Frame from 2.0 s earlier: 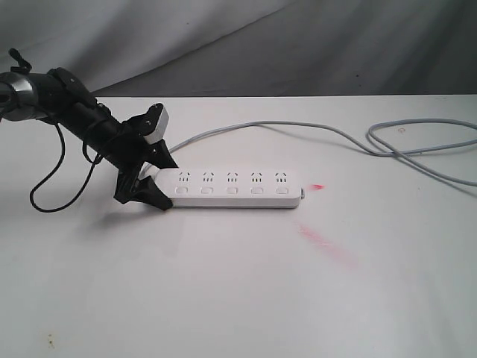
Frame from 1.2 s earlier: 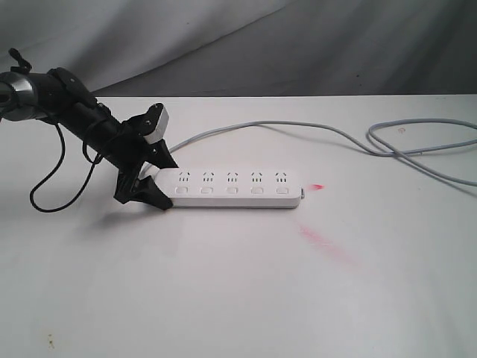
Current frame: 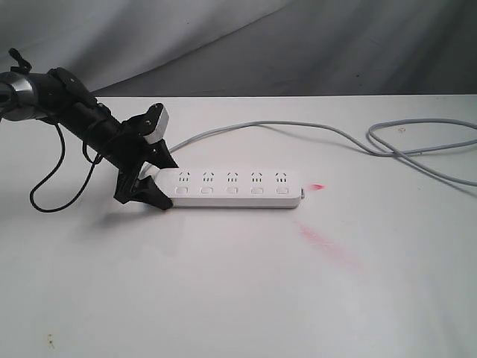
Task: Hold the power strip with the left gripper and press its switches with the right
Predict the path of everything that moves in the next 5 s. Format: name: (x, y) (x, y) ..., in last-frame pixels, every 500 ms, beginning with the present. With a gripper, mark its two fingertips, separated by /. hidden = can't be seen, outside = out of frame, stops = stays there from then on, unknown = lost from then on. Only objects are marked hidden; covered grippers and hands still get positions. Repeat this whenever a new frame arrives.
left gripper: (171, 205)/(177, 167) (168, 181)/(173, 140) (164, 157)/(169, 113) outside outside outside outside outside outside outside outside

